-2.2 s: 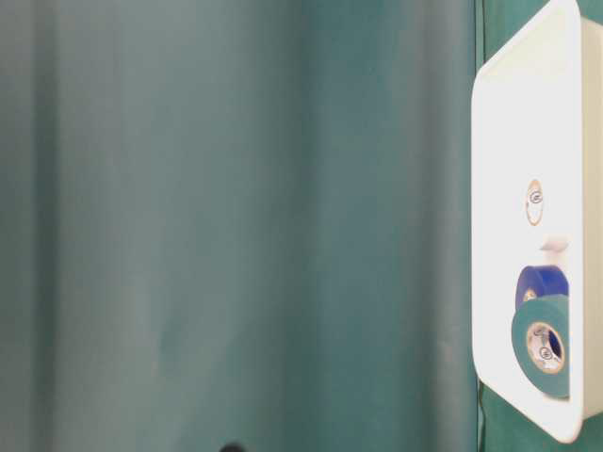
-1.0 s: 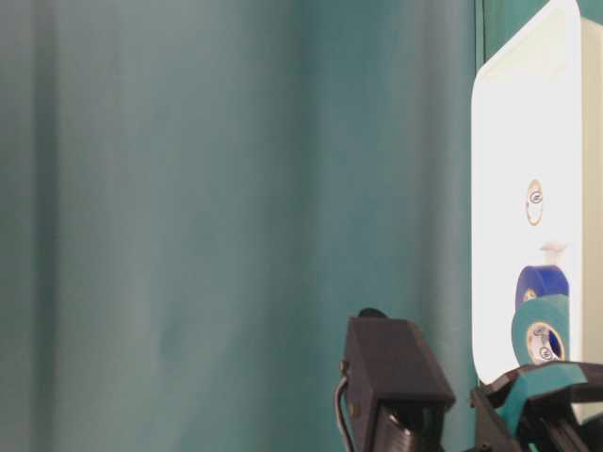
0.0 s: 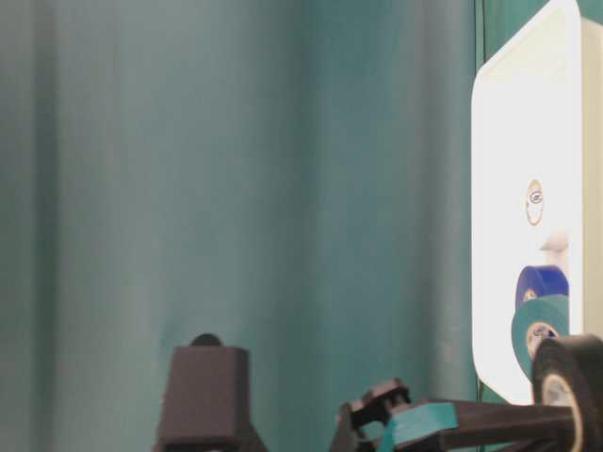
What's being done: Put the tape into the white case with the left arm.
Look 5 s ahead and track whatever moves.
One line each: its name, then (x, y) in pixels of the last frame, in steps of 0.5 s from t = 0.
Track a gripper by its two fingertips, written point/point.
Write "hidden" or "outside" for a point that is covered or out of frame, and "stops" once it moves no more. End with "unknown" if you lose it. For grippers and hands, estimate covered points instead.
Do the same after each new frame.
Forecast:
black tape roll: (577, 403) (537, 328) (498, 253) (488, 217) (526, 211) (555, 212) stops
robot's left gripper: (575, 407)/(600, 434) (530, 331)/(551, 349) (480, 246)/(497, 255) (474, 210)/(491, 217) (459, 205)/(516, 228) (457, 237)/(513, 265) (424, 354)/(475, 397) outside outside outside outside

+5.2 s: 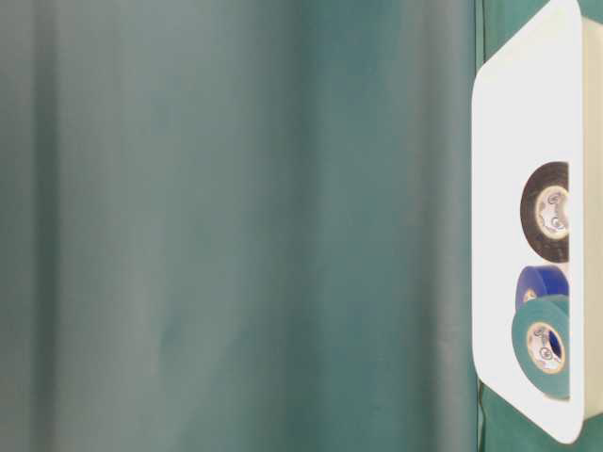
red tape roll: hidden hidden hidden hidden hidden hidden hidden hidden (559, 239) (518, 135) (527, 112)
robot's left gripper: outside outside outside outside outside outside (571, 331)/(597, 353) (539, 323)/(563, 343) (484, 193)/(502, 199) (453, 113)/(469, 114) (449, 117)/(464, 116)

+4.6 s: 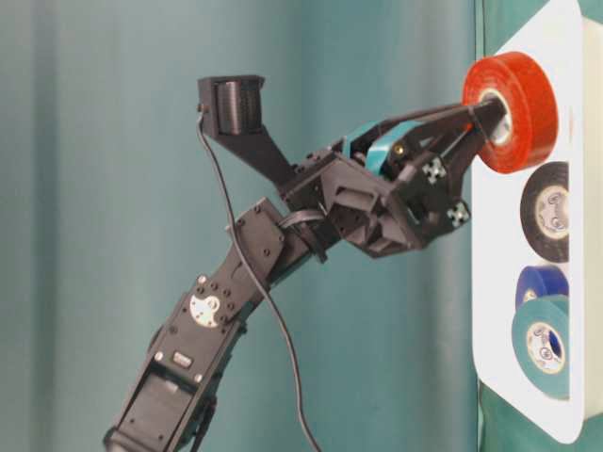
red tape roll: (510, 113) (532, 112) (554, 110) (561, 108) stops
robot's left gripper: (449, 110)/(465, 110) (449, 117)/(464, 116) (441, 127)/(483, 127) (394, 215)/(433, 228) (393, 353)/(430, 384) outside outside outside outside outside outside

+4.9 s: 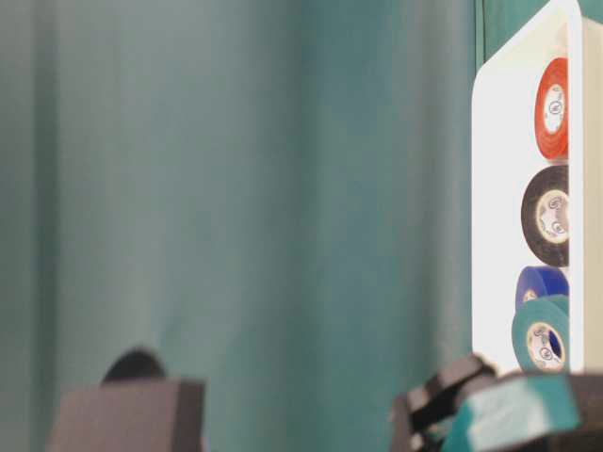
yellow tape roll: hidden hidden hidden hidden hidden hidden (515, 229) (491, 189) (486, 158) (501, 144) (517, 130)
robot's left gripper: outside outside outside outside outside outside (505, 236)/(529, 252) (430, 179)/(446, 181) (402, 173)/(415, 171) (390, 176)/(434, 169) (397, 193)/(443, 188)

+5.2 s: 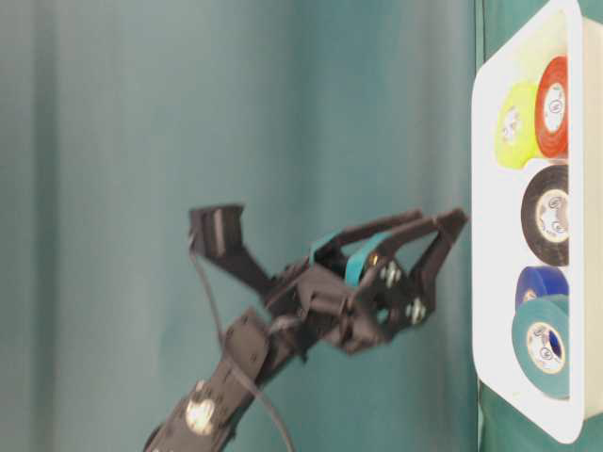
robot's left gripper: (390, 216)/(436, 215) (377, 299)/(423, 312) (383, 390)/(425, 418) outside outside outside outside outside outside outside outside

